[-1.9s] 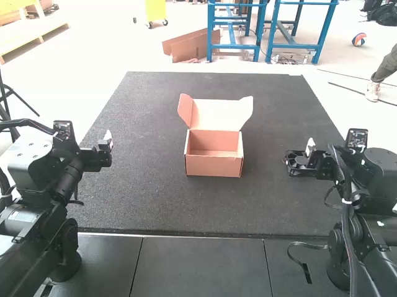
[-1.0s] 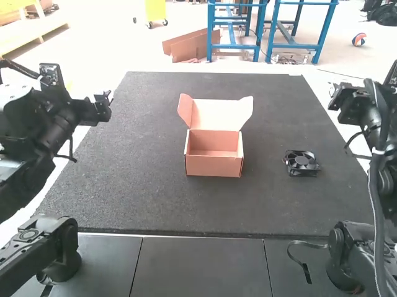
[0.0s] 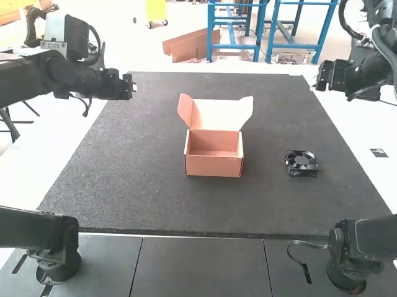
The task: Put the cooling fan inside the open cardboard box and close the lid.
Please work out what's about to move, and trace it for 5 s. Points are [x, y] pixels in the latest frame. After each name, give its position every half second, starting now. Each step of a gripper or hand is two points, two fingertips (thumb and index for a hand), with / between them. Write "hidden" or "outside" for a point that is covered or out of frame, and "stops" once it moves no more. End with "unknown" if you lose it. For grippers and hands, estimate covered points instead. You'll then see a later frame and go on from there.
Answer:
black cooling fan: [302, 163] [302, 163] [302, 163] [302, 163] [302, 163] [302, 163] [302, 163] [303, 164] [304, 166] [306, 168] [302, 145]
robot's left gripper: [95, 89]/[129, 89] [110, 90]/[142, 93] [93, 88]/[127, 89] [89, 85]/[123, 85] stops
robot's right gripper: [314, 87]/[347, 91] [313, 119]/[345, 122] [312, 131]/[343, 131] [320, 145]/[349, 145] [316, 151]/[343, 151] [313, 151]/[339, 152] [315, 155]/[341, 156] [315, 162]/[341, 162] [320, 170]/[322, 170] [321, 168]/[321, 168] [323, 151]/[324, 151]

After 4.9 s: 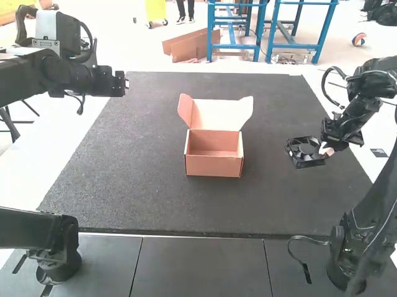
black cooling fan: [306, 152] [285, 116] [237, 108] [219, 114] [215, 134] [212, 146] [208, 155] stops
human hand on the left: outside outside outside outside outside outside [72, 16]/[70, 19] outside [19, 50]/[16, 54] outside outside
human hand on the right: outside outside outside outside [158, 5]/[160, 8] [145, 11]/[148, 13] [128, 20]/[132, 23] [104, 35]/[110, 38] [86, 38]/[92, 42] [66, 51]/[71, 56] [71, 54]/[79, 60]
robot's left gripper: [87, 85]/[121, 86] [87, 84]/[121, 84] [85, 89]/[119, 89] [83, 86]/[118, 87] [83, 87]/[118, 87] [83, 87]/[117, 87] [81, 86]/[117, 86] [87, 90]/[121, 90] [98, 95]/[130, 95] [124, 101]/[153, 104] [133, 97]/[160, 99]
robot's right gripper: [323, 154]/[323, 154] [302, 121]/[302, 121] [251, 114]/[251, 114] [233, 120]/[233, 120] [229, 138]/[229, 138] [225, 150]/[225, 150] [204, 130]/[227, 141] [222, 83]/[247, 88] [241, 96]/[266, 98] [241, 100]/[265, 102] [236, 99]/[259, 102]

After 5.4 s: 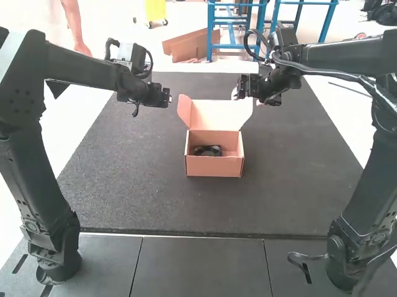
cardboard box with hinged lid: [215, 137] [216, 137] [215, 137] [215, 137] [215, 137] [215, 136] [215, 135] [215, 135] [215, 138] [215, 144] [215, 147]
robot's left gripper: [139, 98]/[166, 101] [153, 98]/[179, 101] [154, 98]/[180, 102] [154, 99]/[180, 102] [157, 99]/[182, 103] [165, 102]/[191, 106] [163, 107]/[189, 111] [159, 108]/[185, 112] [161, 114]/[187, 119] [156, 122]/[183, 127] [150, 123]/[178, 128]
robot's right gripper: [234, 98]/[257, 101] [231, 98]/[253, 102] [235, 95]/[248, 97] [240, 96]/[244, 96] [243, 97]/[243, 97] [246, 100]/[246, 100] [243, 106]/[243, 106] [244, 115]/[244, 115] [240, 123]/[240, 123] [242, 144]/[242, 144] [232, 134]/[256, 136]

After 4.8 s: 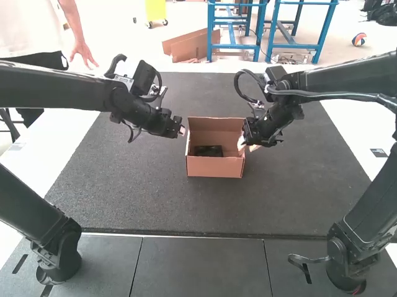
human hand on the right: [70, 62]/[91, 69] [70, 61]/[87, 67] [74, 56]/[86, 62] [73, 53]/[84, 59] outside outside [37, 50]/[44, 54] [41, 41]/[47, 44] [34, 44]/[40, 47] outside [32, 46]/[36, 50]
robot's left gripper: [152, 126]/[179, 132] [144, 104]/[172, 108] [148, 90]/[176, 93] [163, 92]/[191, 96] [168, 108]/[195, 114] [165, 124]/[191, 131] [163, 134]/[189, 142] [164, 118]/[191, 126] [157, 57]/[188, 61] [120, 46]/[155, 47] [94, 79]/[130, 79]
robot's right gripper: [240, 147]/[250, 147] [245, 111]/[270, 115] [277, 110]/[306, 109] [286, 107]/[315, 106] [283, 109]/[312, 109] [282, 111]/[310, 112] [282, 113]/[310, 113] [282, 114]/[310, 114] [280, 89]/[308, 91] [288, 77]/[319, 78] [298, 88]/[330, 89]

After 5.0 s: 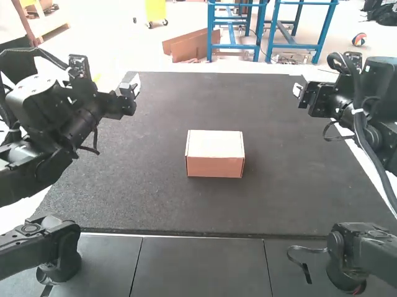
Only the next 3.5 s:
human hand on the right: [32, 46]/[36, 50] [34, 48]/[37, 52] [39, 45]/[42, 49] [82, 44]/[85, 47] [134, 42]/[138, 45] [179, 27]/[183, 29] [232, 33]/[236, 37] [296, 24]/[300, 27]
robot's left gripper: [94, 79]/[130, 79] [78, 105]/[115, 103] [83, 120]/[119, 120] [76, 132]/[111, 130] [63, 137]/[98, 131] [54, 140]/[91, 133] stops
robot's right gripper: [298, 88]/[330, 89] [312, 94]/[349, 94] [307, 117]/[345, 113] [300, 134]/[335, 130] [301, 140]/[335, 138] [305, 144]/[339, 143] stops

